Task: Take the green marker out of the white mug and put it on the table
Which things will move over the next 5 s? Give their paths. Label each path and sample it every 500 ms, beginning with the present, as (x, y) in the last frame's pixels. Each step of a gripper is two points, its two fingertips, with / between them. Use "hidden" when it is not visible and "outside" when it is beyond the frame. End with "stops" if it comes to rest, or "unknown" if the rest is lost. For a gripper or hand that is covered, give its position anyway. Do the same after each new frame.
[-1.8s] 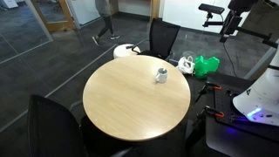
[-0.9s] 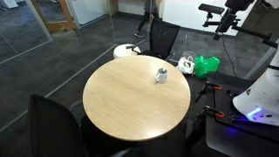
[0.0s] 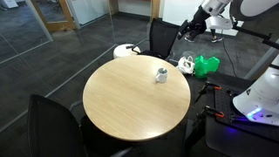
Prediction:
gripper: (190, 39)/(179, 38) (186, 42)/(174, 41) (184, 45)/(172, 41) (180, 51)/(169, 46) (176, 56)/(166, 50) (174, 62)/(164, 56) (173, 66)/(164, 60) (173, 66)/(164, 60) (173, 66)/(165, 61) (169, 68)/(162, 64) (168, 69)/(162, 66)

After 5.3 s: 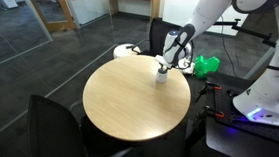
green marker: (162, 74) (162, 74) (161, 74) (161, 74) (160, 75) (160, 75) (162, 72) (161, 66) (160, 63) (157, 69) (156, 74)
gripper: (167, 70)/(162, 67) (166, 70)/(162, 68) (165, 70)/(162, 69) (164, 70)/(161, 69) (163, 70)/(161, 69) (163, 70)/(161, 69) (164, 68)/(162, 67) (166, 62)/(164, 61) (162, 56)/(160, 55) (157, 59)/(154, 58) (158, 67)/(155, 67)

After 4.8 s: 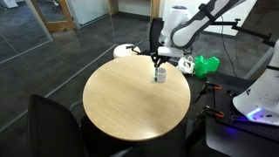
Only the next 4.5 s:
green marker: (156, 73) (155, 76) (154, 81) (153, 88) (152, 95) (151, 99) (150, 101) stops
gripper: (158, 66)/(155, 66) (158, 67)/(155, 67) (153, 74)/(150, 74) (152, 80)/(149, 81) (151, 88)/(148, 89) (149, 92)/(147, 93) (149, 94)/(146, 95) (149, 92)/(142, 95) (147, 85)/(136, 89) (150, 84)/(138, 87)

